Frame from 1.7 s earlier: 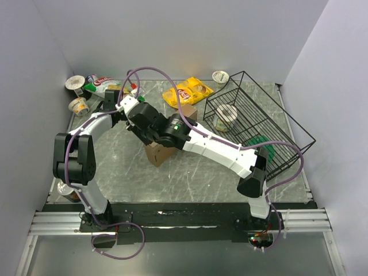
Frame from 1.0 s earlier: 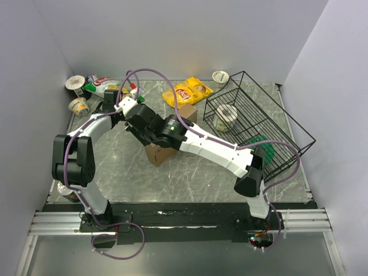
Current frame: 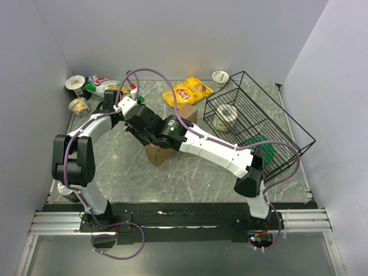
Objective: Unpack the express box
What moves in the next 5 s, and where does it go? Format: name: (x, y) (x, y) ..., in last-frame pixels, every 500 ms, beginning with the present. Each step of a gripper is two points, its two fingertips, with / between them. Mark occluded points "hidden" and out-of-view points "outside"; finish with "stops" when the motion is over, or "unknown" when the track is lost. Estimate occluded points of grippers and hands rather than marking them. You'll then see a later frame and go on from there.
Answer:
yellow utility knife: hidden hidden hidden hidden hidden hidden hidden hidden (203, 153) (206, 156) (208, 160)
robot's left gripper: (156, 122)/(161, 126) (156, 122)/(161, 126) (156, 122)/(161, 126) (156, 122)/(161, 126) (156, 122)/(161, 126) (157, 121)/(161, 125) (156, 121)/(161, 124) (155, 118)/(161, 122) (153, 109)/(159, 113) (143, 107)/(155, 110) (139, 106)/(152, 108)
robot's right gripper: (141, 134)/(143, 132) (140, 135)/(141, 133) (140, 134)/(142, 132) (142, 136)/(144, 134) (144, 138)/(146, 136) (152, 143)/(154, 140) (155, 141)/(157, 138) (188, 129)/(190, 126) (200, 154)/(201, 152) (202, 152)/(202, 150) (206, 157)/(206, 155)

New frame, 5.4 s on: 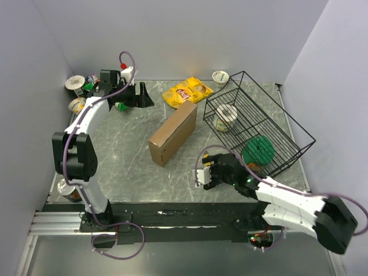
robot's left gripper: (141, 103)/(154, 104) (150, 103)/(161, 106) (168, 111)/(179, 122) (168, 112)/(180, 122) (170, 116)/(181, 126) (173, 119)/(183, 130) (171, 118)/(181, 129) (170, 119)/(180, 130) (172, 119)/(180, 129) (171, 119)/(180, 130) (168, 118)/(175, 124)
robot's right gripper: (208, 173)/(207, 157) (215, 178)/(216, 157) (192, 135)/(201, 125) (185, 133)/(191, 129) (184, 132)/(188, 130) (184, 130)/(187, 129) (184, 130)/(187, 129) (183, 131)/(186, 130) stops

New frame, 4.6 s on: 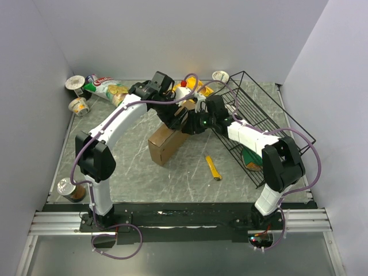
brown cardboard box: (173, 133) (168, 133) (164, 133) (157, 129) (152, 126) (150, 125) (150, 125) (151, 127) (157, 135) (159, 138) (159, 138)
robot's left gripper: (171, 119)/(179, 129) (166, 117)/(172, 122) (164, 116)/(168, 118) (154, 107)/(162, 113) (155, 118)/(163, 123) (119, 119)/(132, 121) (121, 117)/(134, 119) (129, 123)/(139, 124) (145, 136)/(152, 140) (136, 123)/(143, 124) (139, 128)/(144, 128)
robot's right gripper: (182, 131)/(185, 130) (181, 132)/(184, 131) (178, 136)/(181, 135) (184, 138)/(187, 135) (178, 125)/(182, 121) (178, 126)/(181, 123) (177, 127)/(180, 124) (178, 130)/(182, 126) (181, 130)/(184, 127) (174, 135)/(174, 135) (173, 141)/(173, 141)

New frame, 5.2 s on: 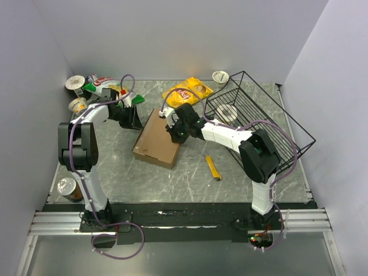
brown cardboard box: (159, 138) (159, 138) (158, 138) (156, 138) (157, 139) (159, 139) (154, 112) (144, 108) (149, 122) (164, 130) (160, 126)
robot's left gripper: (140, 128)/(143, 128) (142, 129)/(144, 129) (140, 128)/(140, 128) (134, 132)/(134, 132) (135, 134)/(139, 134) (141, 136)/(141, 136) (139, 109)/(139, 109) (139, 107)/(139, 107) (148, 118)/(148, 118) (149, 112)/(149, 112) (138, 108)/(138, 108)
robot's right gripper: (173, 141)/(173, 141) (172, 141)/(172, 141) (172, 141)/(172, 141) (172, 141)/(172, 141) (173, 142)/(173, 142) (174, 142)/(174, 142) (163, 105)/(163, 105) (156, 105)/(156, 105) (163, 128)/(163, 128) (168, 131)/(168, 131) (172, 138)/(177, 133)

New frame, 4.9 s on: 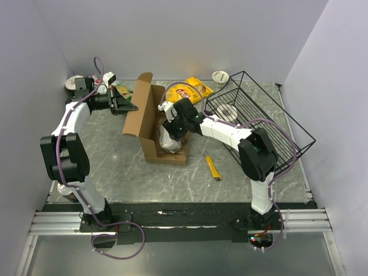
brown cardboard box: (160, 126) (160, 126) (161, 128) (161, 129) (160, 129) (155, 128) (145, 133) (141, 136) stops
silver item in clear plastic bag: (170, 137) (170, 136) (168, 140) (165, 143) (167, 140) (172, 131) (170, 144) (167, 148) (167, 149) (168, 147) (171, 123)
robot's left gripper: (137, 108)/(137, 108) (138, 109)/(138, 109) (138, 110)/(138, 110) (138, 111)/(138, 111) (137, 111)/(137, 111) (122, 117)/(122, 116) (105, 124)/(105, 124) (101, 127)/(101, 127) stops
robot's right gripper: (171, 137)/(175, 132) (178, 131)/(183, 127) (175, 133)/(183, 128) (176, 136)/(176, 135) (173, 127)/(173, 127) (181, 112)/(181, 112) (192, 127)/(192, 127) (172, 135)/(178, 127) (153, 136)/(159, 128) (154, 142)/(154, 142) (157, 112)/(157, 112)

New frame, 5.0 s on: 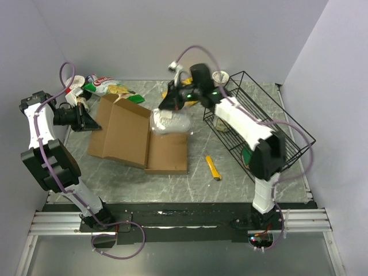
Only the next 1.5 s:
brown cardboard box: (140, 137) (126, 139) (124, 140) (123, 141)
silver item in clear plastic bag: (171, 121) (197, 135) (194, 142) (193, 144)
robot's left gripper: (101, 127)/(101, 127) (86, 127)/(90, 125) (75, 112)/(88, 109) (64, 82)/(78, 78)
robot's right gripper: (158, 108)/(158, 108) (183, 121)/(183, 121) (181, 107)/(194, 100) (207, 79)/(228, 75)

